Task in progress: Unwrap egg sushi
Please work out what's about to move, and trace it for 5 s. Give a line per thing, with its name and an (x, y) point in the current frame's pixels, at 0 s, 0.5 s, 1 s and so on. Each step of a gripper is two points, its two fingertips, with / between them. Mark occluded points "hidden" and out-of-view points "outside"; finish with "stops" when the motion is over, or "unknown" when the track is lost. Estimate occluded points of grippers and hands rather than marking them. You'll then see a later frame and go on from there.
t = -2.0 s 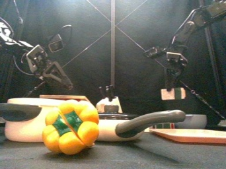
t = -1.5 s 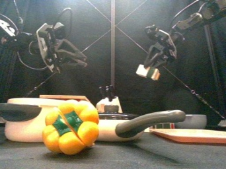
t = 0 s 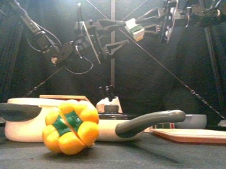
toy egg sushi: (135, 30) (135, 30) (135, 29) (135, 29) (135, 29) (135, 29) (135, 28) (135, 28) (135, 30) (134, 25) (134, 26)
left gripper: (126, 23)/(129, 42) (135, 22)/(137, 41) (141, 24)/(141, 42) (141, 25)/(139, 41) (141, 26)/(139, 40) (142, 29)/(140, 42) (142, 30)/(140, 43) (142, 30)/(141, 43) (144, 32)/(143, 44) (144, 34)/(145, 45) (144, 31)/(144, 44)

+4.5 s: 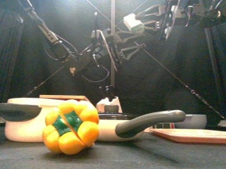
left gripper: (144, 34)/(145, 45) (144, 31)/(144, 44) (143, 27)/(142, 42) (146, 29)/(145, 42) (146, 31)/(144, 42) (146, 33)/(145, 43) (147, 33)/(144, 44) (148, 31)/(143, 43) (148, 25)/(143, 38) stops

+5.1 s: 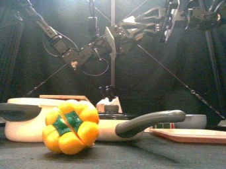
toy egg sushi: (133, 28) (133, 28) (133, 29) (133, 30) (133, 30) (133, 31) (127, 34) (118, 39) (115, 43) (115, 44) (117, 45)
green seaweed wrap: (136, 30) (136, 30) (136, 31) (136, 32) (137, 33) (138, 34) (140, 41) (144, 51) (146, 59) (146, 60) (147, 62)
left gripper: (147, 26)/(142, 37) (146, 28)/(142, 36) (146, 30)/(142, 36) (146, 32)/(143, 37) (147, 33)/(145, 37) (148, 34)/(146, 37) (149, 40)/(147, 42) (149, 49)/(147, 51) (150, 57)/(148, 59) (149, 58)/(148, 59) (150, 60)/(148, 62)
right gripper: (134, 19)/(138, 28) (134, 20)/(138, 28) (133, 21)/(137, 29) (133, 22)/(137, 29) (133, 23)/(136, 30) (132, 23)/(136, 30) (133, 24)/(135, 29) (133, 24)/(133, 28) (134, 35)/(135, 41) (131, 27)/(135, 47) (126, 28)/(132, 53)

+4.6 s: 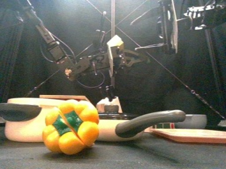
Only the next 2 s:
toy egg sushi: (115, 44) (117, 46) (119, 48) (120, 49) (120, 50)
green seaweed wrap: (146, 60) (147, 63) (147, 65) (147, 67) (148, 68)
left gripper: (149, 58)/(148, 60) (150, 61)/(148, 62) (151, 63)/(149, 65) (151, 65)/(149, 67) (151, 66)/(150, 68)
right gripper: (130, 25)/(135, 49) (124, 29)/(131, 54) (119, 34)/(127, 59) (116, 37)/(126, 62) (116, 41)/(124, 59)

